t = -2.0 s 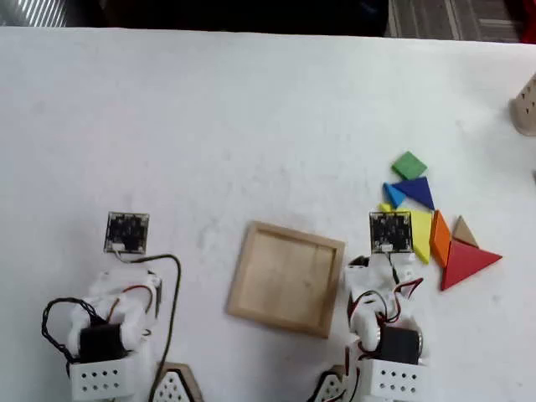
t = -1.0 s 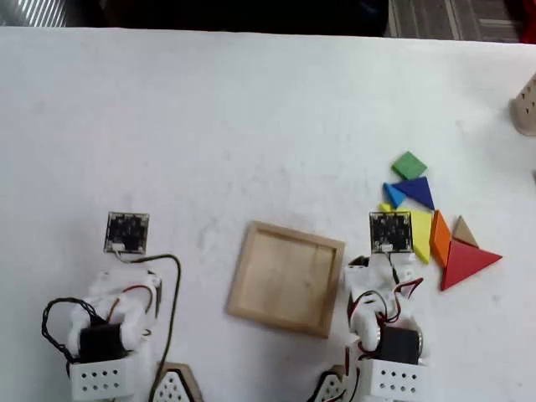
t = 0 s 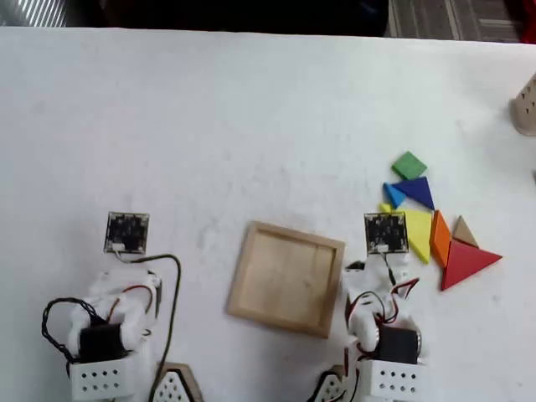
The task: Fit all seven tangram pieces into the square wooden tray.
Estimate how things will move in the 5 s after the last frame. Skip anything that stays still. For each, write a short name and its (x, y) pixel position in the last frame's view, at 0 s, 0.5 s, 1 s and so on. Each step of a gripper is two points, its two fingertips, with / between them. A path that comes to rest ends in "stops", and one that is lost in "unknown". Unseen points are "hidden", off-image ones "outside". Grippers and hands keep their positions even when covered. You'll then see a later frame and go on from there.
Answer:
square wooden tray: (287, 279) (287, 279) (287, 279) (287, 279) (285, 277) (255, 250) (239, 220) (237, 211) stops
left gripper: (134, 283)/(141, 284) (170, 253)/(179, 255) (198, 227)/(223, 233) (229, 245)/(258, 261) (237, 243)/(252, 250) (209, 220)/(222, 225) (194, 193)/(206, 196) (190, 181)/(214, 183) (179, 189)/(214, 192) (175, 205)/(209, 208) (165, 214)/(200, 218)
right gripper: (358, 263)/(365, 263) (358, 276)/(365, 276) (366, 283)/(374, 282) stops

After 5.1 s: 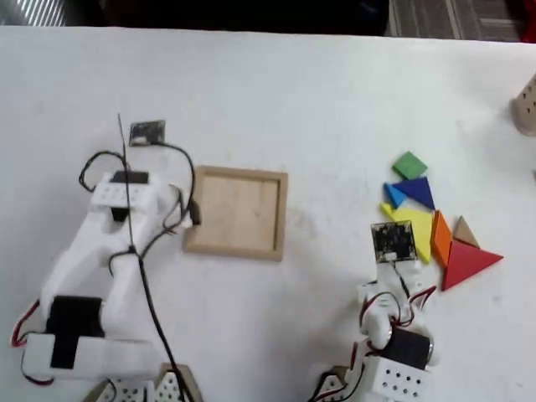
left gripper: (163, 215)/(198, 219) (146, 216)/(185, 218) (133, 225)/(171, 226) stops
right gripper: (369, 284)/(377, 283) (375, 284)/(382, 283) (395, 280)/(402, 280) (420, 268)/(427, 269) (429, 253)/(437, 254) (408, 230)/(421, 230) (400, 215)/(425, 212) (404, 209)/(430, 195) (410, 203)/(437, 193) (410, 197)/(436, 186) (405, 195)/(430, 180)

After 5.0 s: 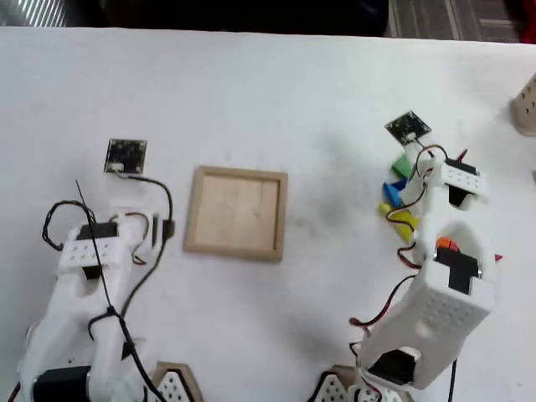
dark blue triangle: (415, 189) (411, 183) (410, 178) (370, 192) (291, 213) (239, 228) (229, 223) (220, 219) (220, 215) (215, 210) (213, 209)
left gripper: (137, 226)/(173, 229) (137, 224)/(173, 228) (137, 224)/(173, 228) (133, 223)/(170, 226) (126, 222)/(162, 222) (121, 221)/(157, 220) stops
right gripper: (405, 195)/(430, 180) (403, 188)/(424, 174) (401, 183)/(418, 172) (361, 197)/(379, 186) (282, 219)/(297, 205) (233, 234)/(244, 218) (228, 228)/(240, 213) (225, 222)/(236, 208) (234, 217)/(245, 206) (231, 203)/(240, 197) (222, 211)/(230, 207)

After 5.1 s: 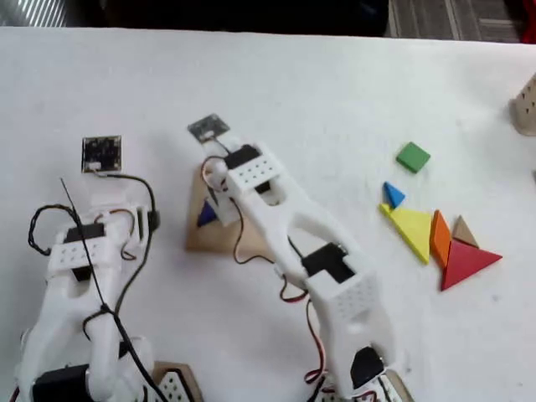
square wooden tray: (237, 212) (235, 209) (233, 206) (229, 202) (229, 202) (229, 202) (228, 202) (237, 208) (246, 215) (255, 223) (261, 235)
dark blue triangle: (213, 209) (209, 197) (206, 184) (208, 176) (208, 176) (207, 175) (206, 175) (220, 179) (233, 182) (243, 189) (246, 202)
right gripper: (220, 214)/(228, 209) (214, 199)/(222, 195) (208, 188)/(216, 184) (215, 181)/(222, 177) (211, 192)/(219, 188) (208, 187)/(215, 183) (224, 229)/(231, 224) (228, 238)/(235, 233) (233, 248)/(238, 242) (266, 250)/(272, 245) (341, 241)/(349, 238)

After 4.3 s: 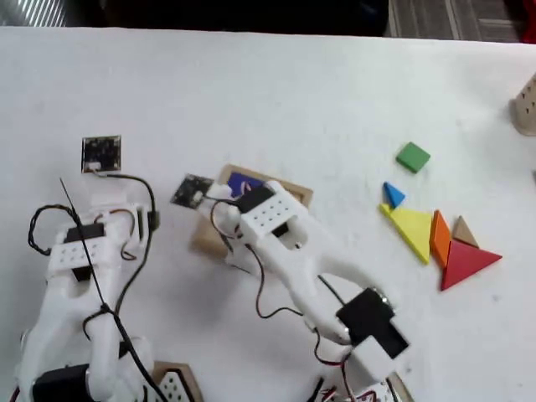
square wooden tray: (252, 219) (259, 230) (265, 242) stops
dark blue triangle: (241, 184) (245, 197) (248, 210) stops
orange parallelogram: (440, 239) hidden hidden hidden hidden hidden (420, 236) (353, 235) (288, 237) (285, 240) (282, 243)
right gripper: (235, 254)/(240, 247) (311, 245)/(318, 241) (386, 236)/(396, 234) (421, 229)/(450, 234) (427, 224)/(453, 232) (426, 224)/(451, 231) (411, 223)/(431, 227) (342, 225)/(361, 222) (279, 231)/(297, 223) (290, 232)/(304, 226) (301, 233)/(311, 230)

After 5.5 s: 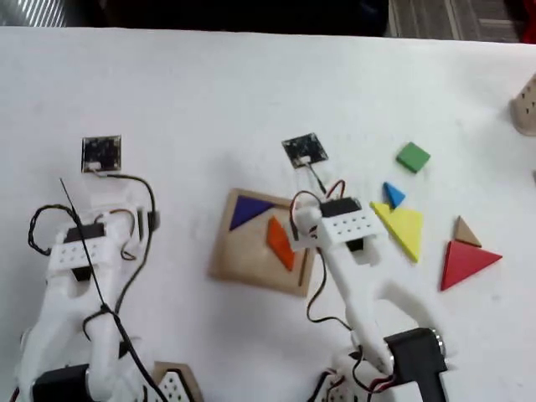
orange parallelogram: (281, 244) (281, 244) (271, 250) (260, 255) (270, 248) (278, 234) (281, 229) (281, 228) (276, 225) (266, 218) (266, 218)
left gripper: (121, 221)/(157, 220) (122, 222)/(132, 222) stops
right gripper: (297, 234)/(305, 231) (291, 229)/(299, 226) (277, 237)/(285, 234) (265, 250)/(272, 245) (273, 251)/(281, 248) (285, 230)/(293, 227) (290, 231)/(297, 228) (280, 245)/(288, 242) (283, 232)/(290, 229) (280, 225)/(287, 222) (291, 222)/(298, 219)

